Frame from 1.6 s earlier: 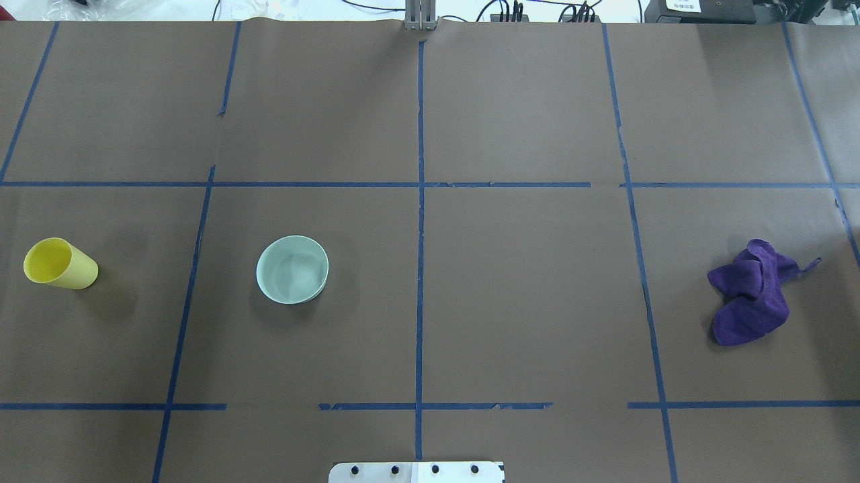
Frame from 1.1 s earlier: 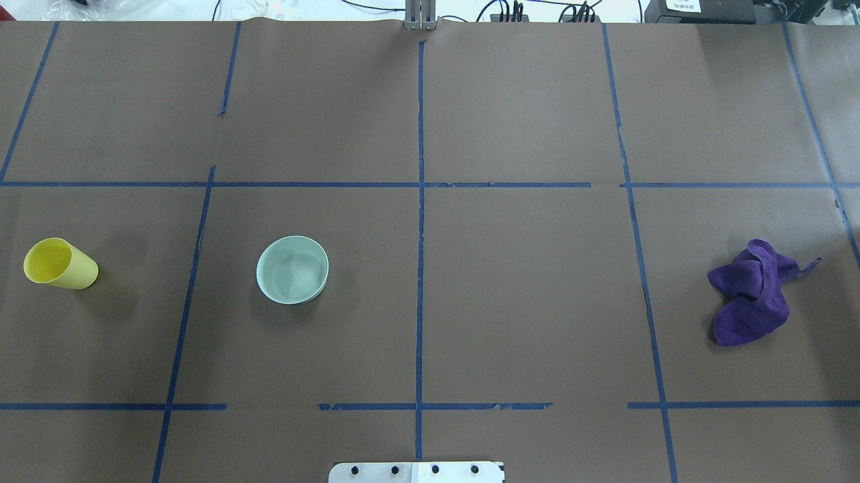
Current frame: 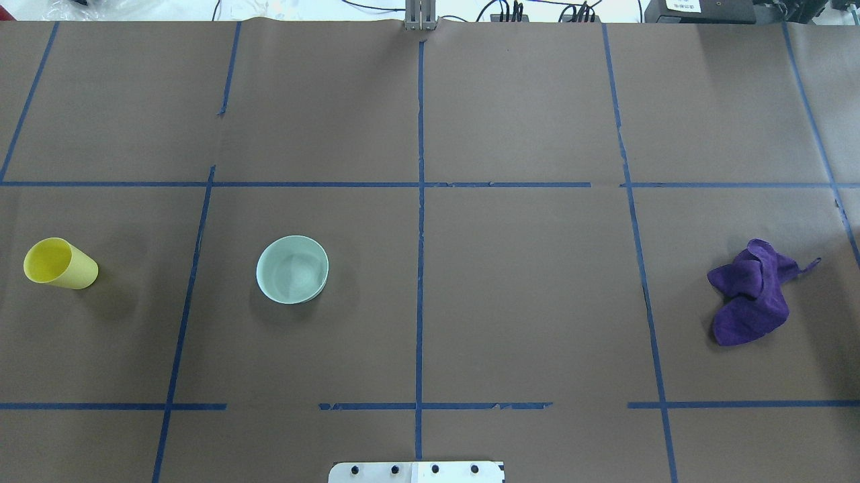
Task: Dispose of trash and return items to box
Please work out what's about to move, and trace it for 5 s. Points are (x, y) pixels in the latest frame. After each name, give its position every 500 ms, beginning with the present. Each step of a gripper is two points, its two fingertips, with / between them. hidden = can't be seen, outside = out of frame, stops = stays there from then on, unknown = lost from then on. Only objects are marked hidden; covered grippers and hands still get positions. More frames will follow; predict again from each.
robot's left gripper: outside outside/(17, 198) outside/(13, 239) (5, 240)/(35, 253) (26, 251)/(50, 262) (46, 241)/(47, 242) outside outside outside outside outside

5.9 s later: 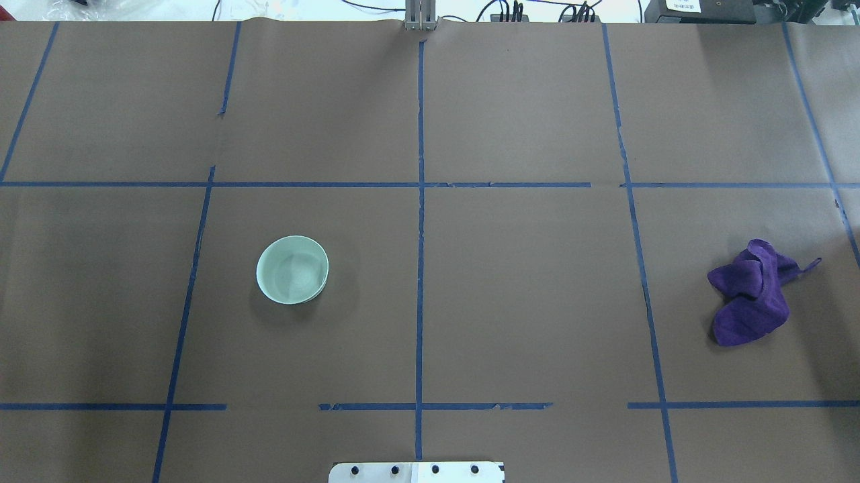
purple cloth: (754, 291) (754, 291) (754, 291) (754, 291) (780, 268) (815, 236) (849, 204) hidden hidden hidden hidden
robot's left gripper: outside outside outside outside outside outside outside outside outside outside (6, 177)/(50, 201)
robot's right gripper: outside (818, 208)/outside (756, 270)/(797, 242) (747, 299)/(782, 271) (754, 287)/(761, 280) (830, 242)/(831, 240) outside outside outside outside outside

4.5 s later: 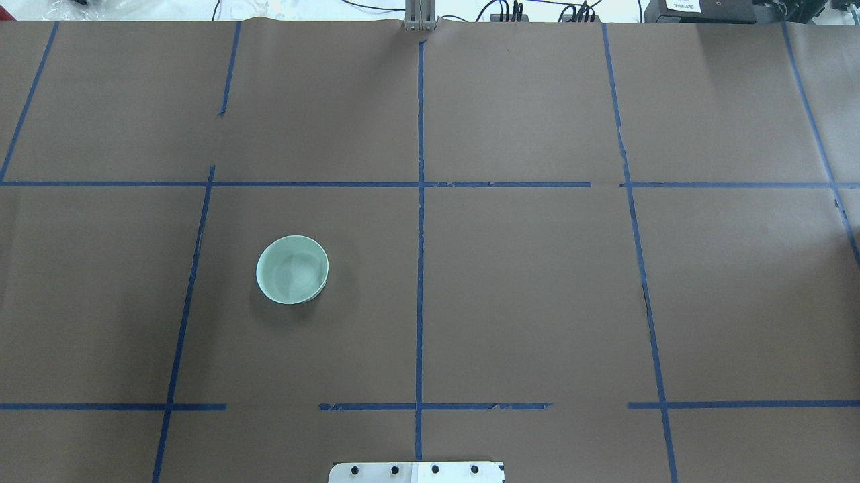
pale green bowl: (292, 270) (292, 270) (292, 270) (292, 270) (292, 270) (293, 270) (292, 267) (251, 248) (112, 214) hidden hidden
robot's left gripper: outside (3, 176)/(47, 201) (142, 240)/(184, 253) (223, 262)/(253, 264) (233, 263)/(260, 264) (248, 261)/(272, 262) (273, 272)/(274, 272) (239, 239)/(241, 240) (101, 197)/(103, 198) outside outside

